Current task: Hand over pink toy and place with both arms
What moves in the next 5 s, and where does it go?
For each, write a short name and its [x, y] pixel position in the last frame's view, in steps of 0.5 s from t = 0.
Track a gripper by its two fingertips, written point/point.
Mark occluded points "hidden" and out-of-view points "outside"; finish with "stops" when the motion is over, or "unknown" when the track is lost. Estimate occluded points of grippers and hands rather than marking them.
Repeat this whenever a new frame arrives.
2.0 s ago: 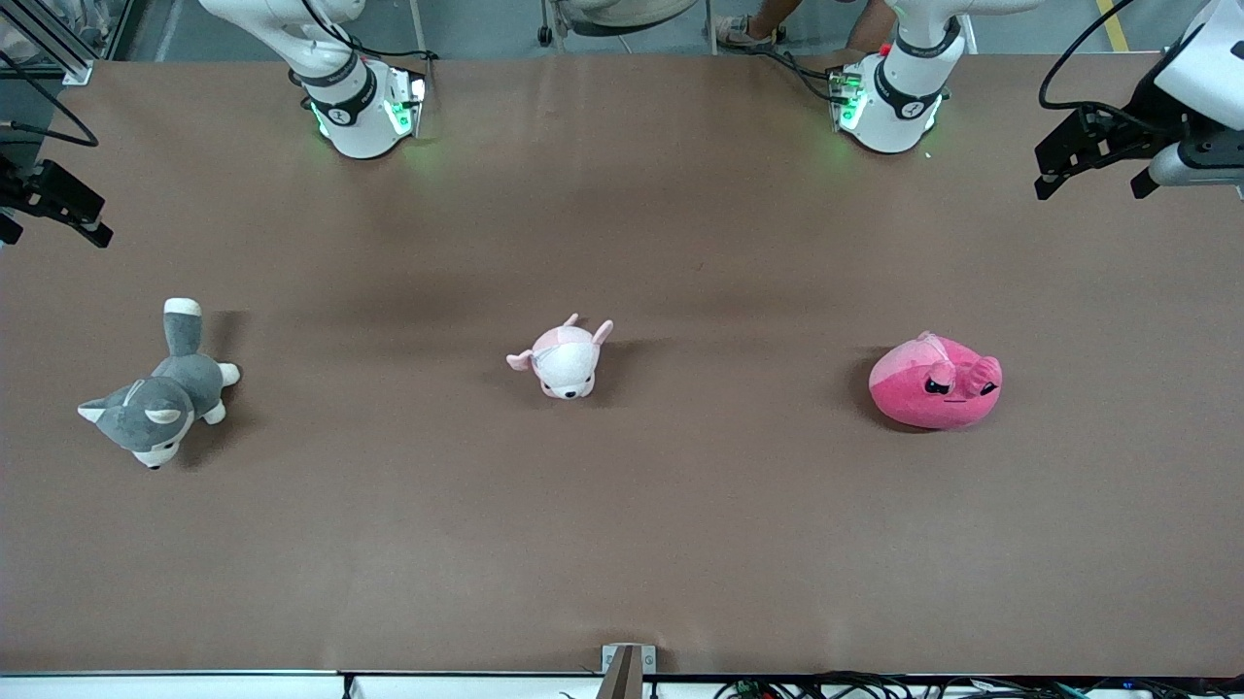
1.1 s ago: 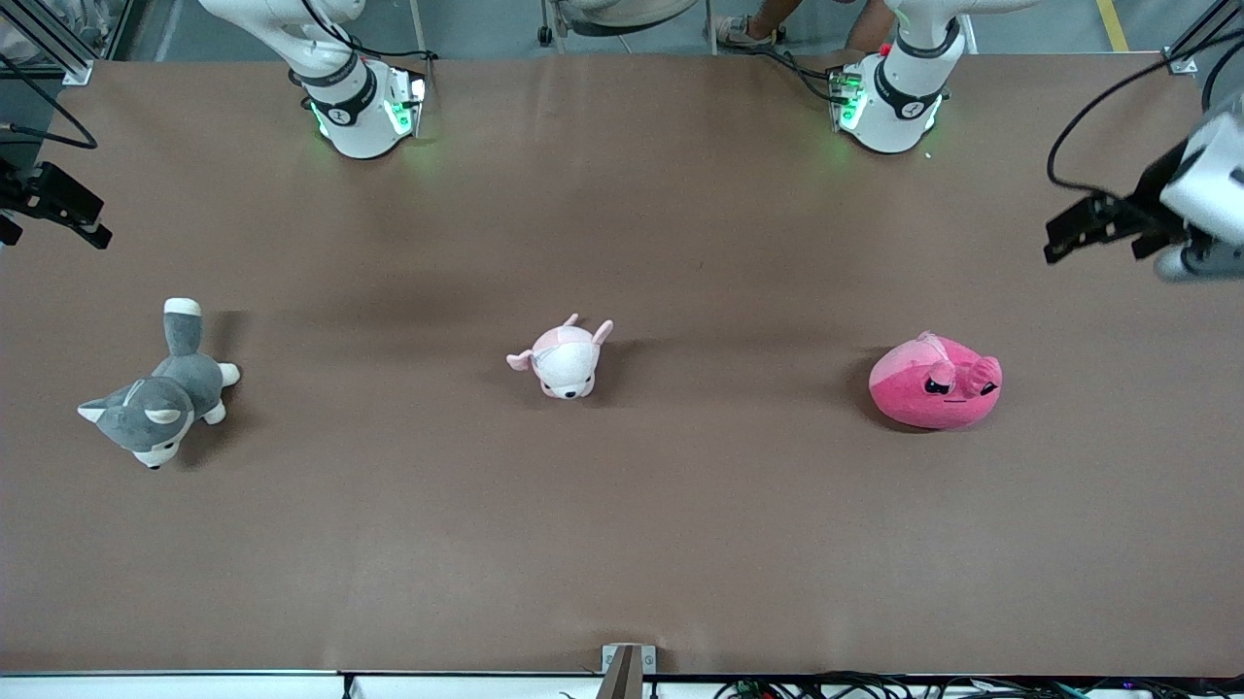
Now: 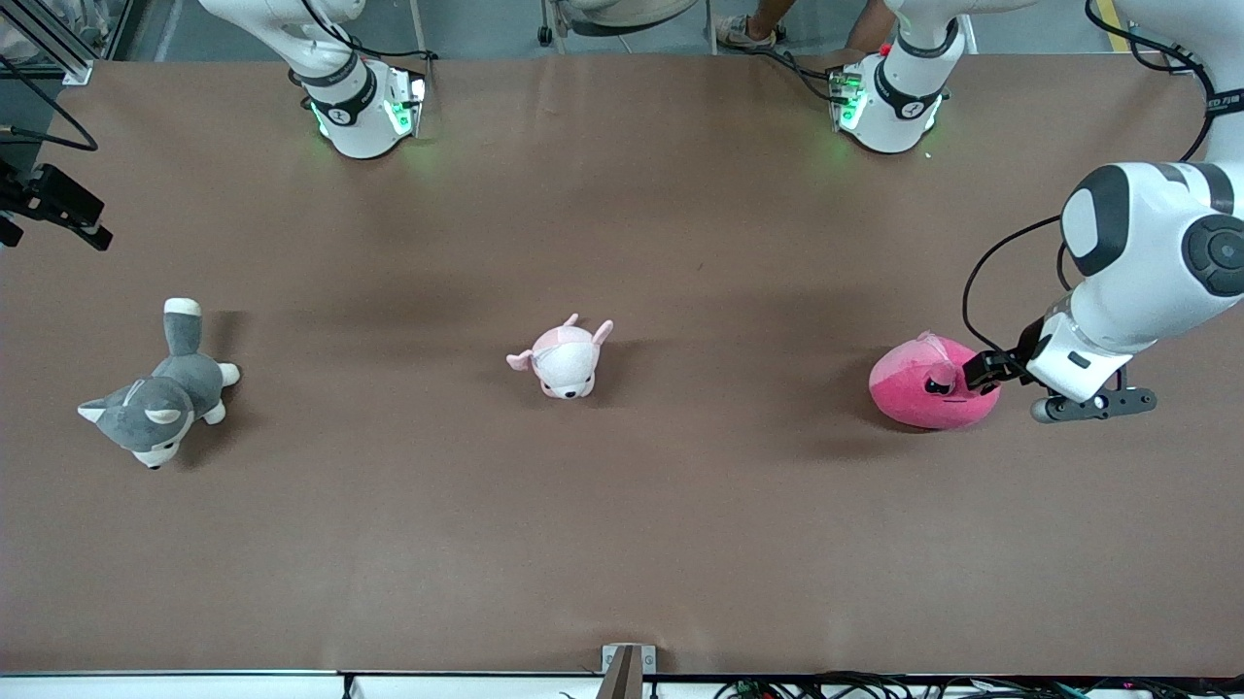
round bright pink plush toy: [935, 382] [935, 382] [934, 382] [901, 376] [851, 366] [780, 353] [651, 331] [522, 309] [461, 297] [448, 290] [446, 288]
robot's left gripper: [971, 386]/[1020, 380] [970, 389]/[1013, 383] [967, 382]/[1000, 378] [976, 380]/[981, 380] [919, 355]/[924, 354] [788, 300]/[793, 299] [629, 255]/[634, 254] [503, 266]/[507, 264] [462, 268]/[466, 267] [451, 258]/[455, 256] [448, 255]/[452, 253]
robot's right gripper: [17, 238]/[102, 242] [17, 239]/[102, 243] [12, 238]/[96, 243] [11, 238]/[94, 243] outside/[70, 239] [9, 236]/[93, 240] [141, 262]/[190, 254] [270, 261]/[297, 250] [317, 257]/[344, 246] [355, 273]/[382, 263] [371, 269]/[399, 258]

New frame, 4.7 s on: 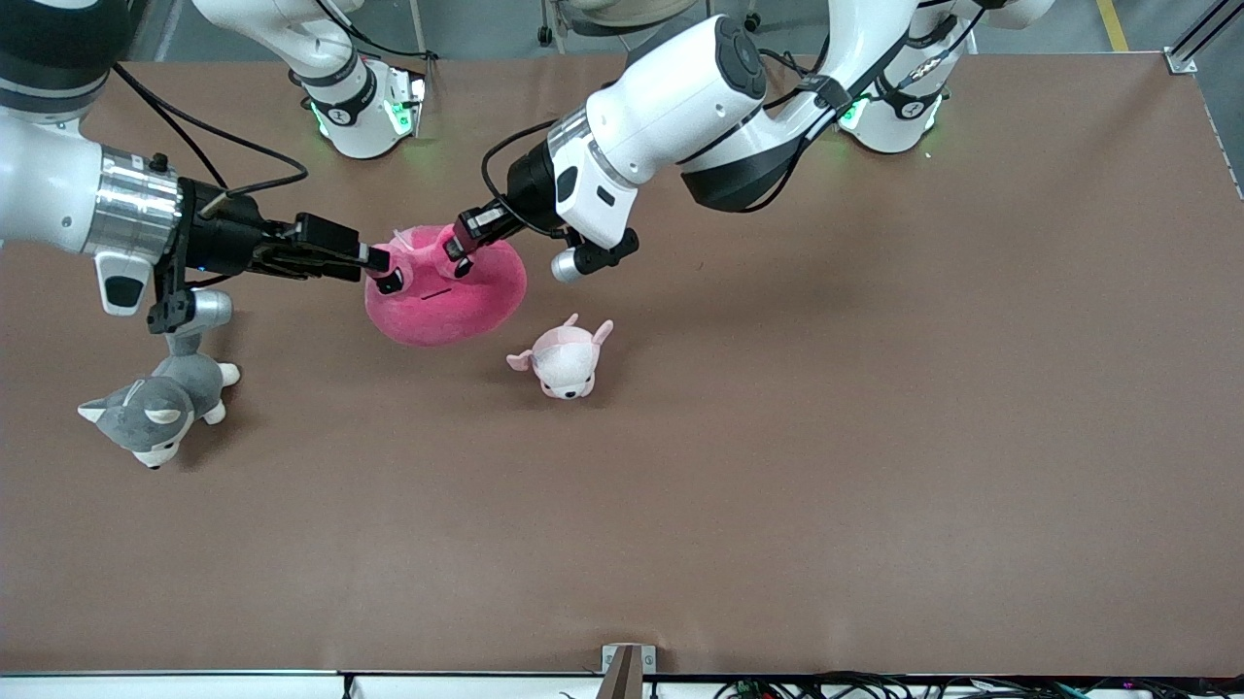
round bright pink plush toy: [445, 287] [446, 288] [449, 289] [448, 290] [416, 313] [385, 337] [355, 361] [326, 378] [346, 385] [352, 389] [355, 391]
robot's left gripper: [448, 255]/[452, 253] [448, 255]/[452, 254] [448, 255]/[452, 254] [447, 255]/[452, 254] [435, 260]/[466, 249] [536, 337]/[589, 313] [703, 394]/[757, 357] [851, 373]/[916, 338] [978, 302]/[1063, 284] [1078, 238]/[1168, 229] [1077, 212]/[1169, 203]
robot's right gripper: [361, 272]/[388, 262] [372, 270]/[400, 260] [380, 272]/[398, 266] [384, 272]/[388, 271] [385, 271]/[389, 270] [318, 299]/[322, 299] [285, 347]/[288, 346] [284, 366]/[287, 366] [293, 377]/[296, 377] [302, 380]/[305, 380] [310, 384]/[313, 384]

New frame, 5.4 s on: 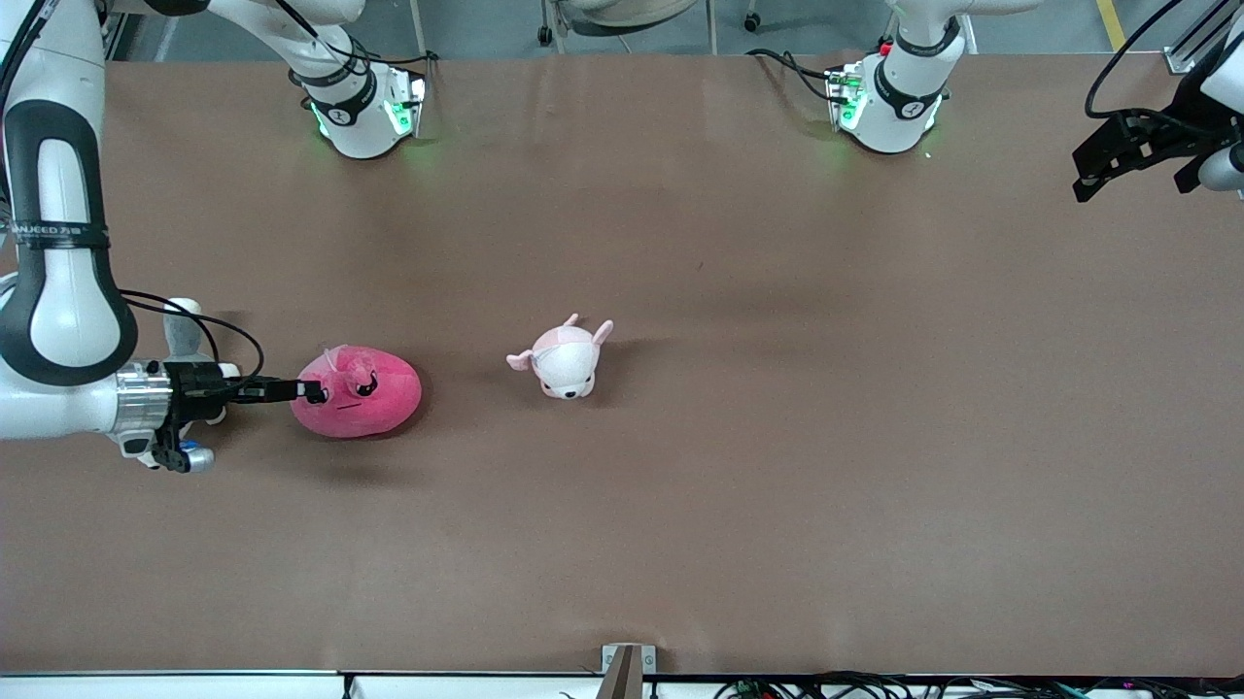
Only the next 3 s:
robot's left gripper: [1079, 197]/[1172, 188] [1071, 200]/[1161, 192] [1073, 203]/[1163, 194] [1071, 206]/[1160, 198] [1051, 206]/[1136, 201] [1041, 206]/[1127, 203] [1040, 206]/[1125, 205]
robot's right gripper: [306, 386]/[315, 387] [229, 393]/[263, 393] [136, 362]/[187, 354] [37, 325]/[109, 327] outside/[66, 314] [6, 287]/[86, 293] [13, 274]/[95, 280]

